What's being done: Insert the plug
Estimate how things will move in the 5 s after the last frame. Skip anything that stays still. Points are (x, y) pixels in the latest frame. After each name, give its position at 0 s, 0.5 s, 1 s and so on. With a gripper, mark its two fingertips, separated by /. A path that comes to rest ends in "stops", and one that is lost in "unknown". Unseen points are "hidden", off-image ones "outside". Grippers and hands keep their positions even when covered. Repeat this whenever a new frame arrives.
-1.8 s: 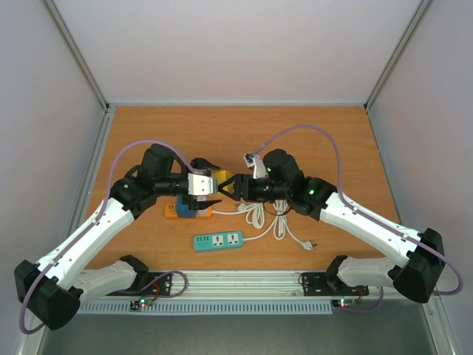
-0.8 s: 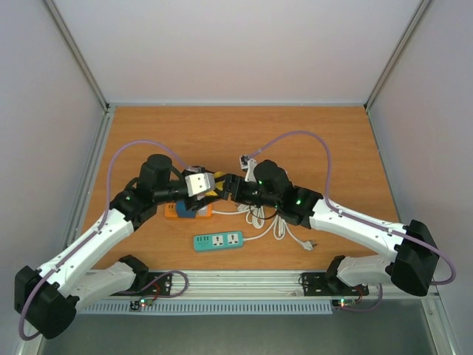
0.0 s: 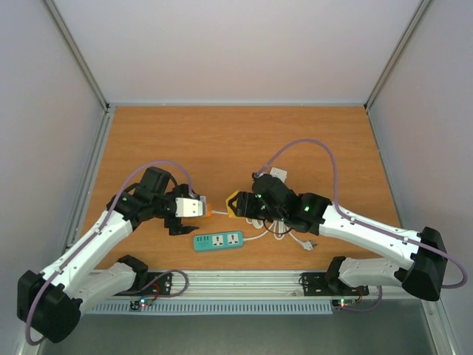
robot's left gripper: (197, 196)/(197, 227) (181, 187)/(185, 216) (180, 186)/(185, 216) (181, 192)/(184, 221) stops
robot's right gripper: (228, 208)/(245, 204) (213, 236)/(232, 229) (209, 241)/(228, 234) (206, 241)/(225, 235) (208, 241)/(227, 234) (206, 242)/(225, 235) (206, 241)/(225, 235) (207, 241)/(226, 234) (208, 242)/(227, 236) (208, 242)/(227, 235) (201, 238)/(227, 228)

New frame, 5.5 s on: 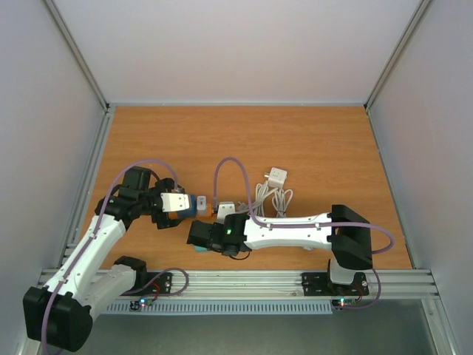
white cube plug adapter: (276, 177) (276, 177) (276, 177) (276, 177) (271, 175) (259, 169) (228, 187) (217, 197) (212, 194) (212, 190) (214, 187)
robot's left gripper: (180, 188)/(184, 218) (180, 183)/(184, 213) (183, 183)/(186, 213) (182, 183)/(186, 213) (182, 182)/(186, 212) (187, 179)/(192, 210) (199, 171)/(203, 204) (199, 179)/(203, 213) (204, 179)/(209, 209) (208, 181)/(211, 199) (215, 179)/(217, 200)
robot's right gripper: (215, 238)/(227, 234) (219, 204)/(248, 201) (277, 163)/(303, 172) (267, 167)/(291, 172) (268, 173)/(284, 175) (255, 164)/(272, 165) (215, 185)/(233, 178) (207, 197)/(223, 186) (195, 197)/(212, 186) (196, 195)/(218, 184) (218, 207)/(233, 186)

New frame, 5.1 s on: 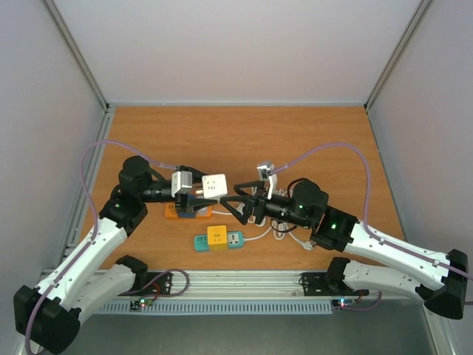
white cube plug adapter: (214, 186) (206, 189) (201, 191) (202, 194) (201, 191) (207, 183) (225, 194) hidden hidden hidden hidden
robot's left gripper: (215, 179)/(216, 200) (208, 181)/(205, 202) (206, 186)/(202, 207) (206, 189)/(202, 210) (206, 187)/(202, 209) (192, 167)/(198, 202) (204, 209)/(201, 240) (212, 216)/(209, 246) (205, 210)/(204, 239) (197, 207)/(197, 237) (196, 209)/(195, 239)
robot's right gripper: (220, 208)/(233, 185) (216, 224)/(220, 184) (209, 217)/(210, 181) (208, 215)/(208, 179) (207, 211)/(206, 186) (209, 188)/(211, 168) (228, 201)/(232, 181) (244, 226)/(245, 206) (244, 252)/(239, 232) (243, 250)/(235, 231) (240, 246)/(232, 227)

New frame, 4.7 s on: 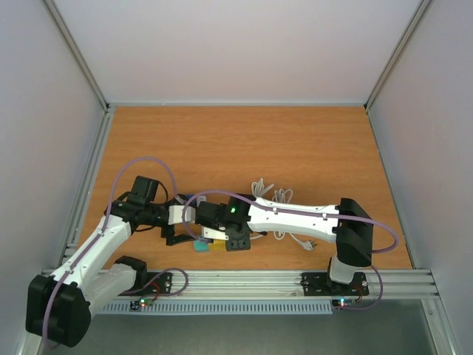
white cube plug adapter: hidden hidden hidden hidden (232, 188) (218, 202) (205, 214) (200, 217) (197, 217) (197, 213) (197, 206)
robot's left gripper: (197, 208)/(196, 238) (196, 209)/(195, 239) (197, 211)/(194, 241) (196, 211)/(194, 241) (194, 200)/(195, 230) (194, 201)/(195, 232) (199, 196)/(199, 228) (200, 207)/(196, 239) (199, 203)/(199, 229) (199, 198)/(201, 226) (201, 205)/(201, 225)
robot's right gripper: (240, 246)/(233, 227) (239, 246)/(232, 228) (239, 245)/(232, 227) (238, 241)/(231, 223) (233, 196)/(237, 176) (227, 213)/(229, 192) (211, 232)/(208, 210) (205, 234)/(202, 213) (203, 231)/(200, 209) (204, 228)/(201, 206) (202, 227)/(201, 205)

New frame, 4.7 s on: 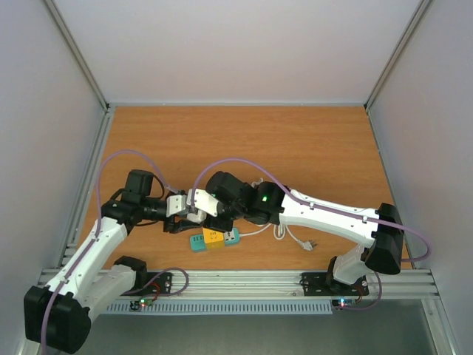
white cube plug adapter: (197, 212) (196, 201) (197, 183) (197, 179) (201, 188) (215, 215) (216, 228) stops
robot's left gripper: (201, 205)/(201, 223) (199, 192)/(201, 212) (194, 172)/(202, 191) (194, 171)/(202, 190) (192, 169)/(203, 198) (180, 187)/(186, 215) (181, 197)/(181, 226) stops
robot's right gripper: (203, 227)/(201, 205) (195, 220)/(205, 187) (196, 180)/(222, 167) (186, 184)/(209, 176) (187, 185)/(206, 178) (205, 221)/(225, 211) (206, 236)/(226, 227) (200, 233)/(219, 224) stops

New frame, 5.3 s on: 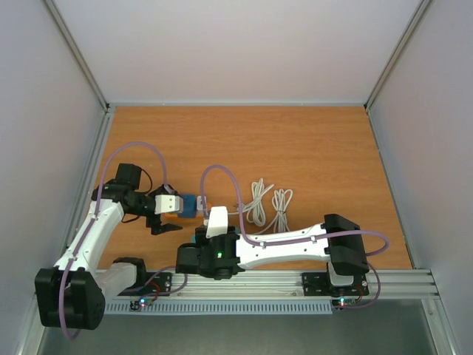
robot's left gripper: (181, 199)/(181, 227) (182, 199)/(181, 228) (182, 199)/(181, 228) (182, 201)/(181, 229) (182, 201)/(181, 229) (182, 203)/(181, 232) (183, 204)/(180, 233) (183, 204)/(180, 233) (180, 193)/(180, 223) (157, 159)/(171, 182) (150, 156)/(172, 165)
robot's right gripper: (203, 231)/(223, 225) (204, 231)/(225, 225) (202, 231)/(222, 225) (203, 232)/(223, 226) (203, 233)/(223, 227) (204, 235)/(223, 228) (205, 235)/(225, 228) (205, 234)/(224, 227) (201, 235)/(230, 225) (217, 195)/(251, 190) (309, 153)/(335, 166)

